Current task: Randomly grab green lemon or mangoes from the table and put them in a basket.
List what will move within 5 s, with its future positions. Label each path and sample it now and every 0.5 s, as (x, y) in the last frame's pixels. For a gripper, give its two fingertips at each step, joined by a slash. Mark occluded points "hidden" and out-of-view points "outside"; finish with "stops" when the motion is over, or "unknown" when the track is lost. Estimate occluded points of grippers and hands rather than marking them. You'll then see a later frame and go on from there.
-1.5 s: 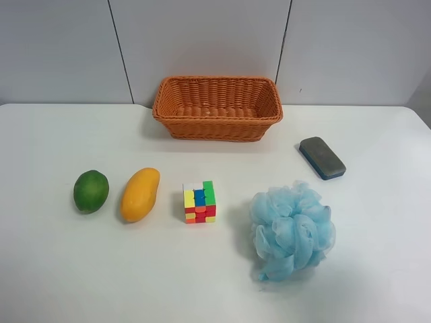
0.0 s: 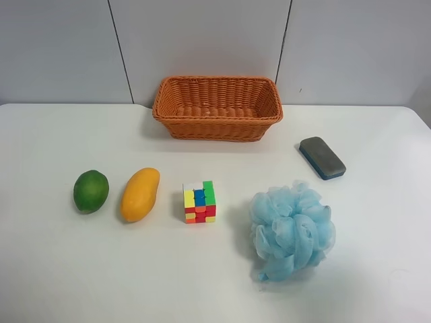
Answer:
yellow mango: (140, 194) (140, 194) (143, 195) (147, 195) (147, 195) (153, 176) (167, 111) (180, 69) (189, 84) (198, 100) (205, 111)
black robot gripper: outside (107, 145)/(58, 139) (172, 178)/(124, 172) (171, 198)/(127, 190) (167, 203)/(127, 196) (167, 185)/(137, 180) (182, 122)/(151, 116) (196, 79)/(164, 73) (206, 89)/(172, 80) (216, 99)/(180, 88) (224, 106)/(185, 93)

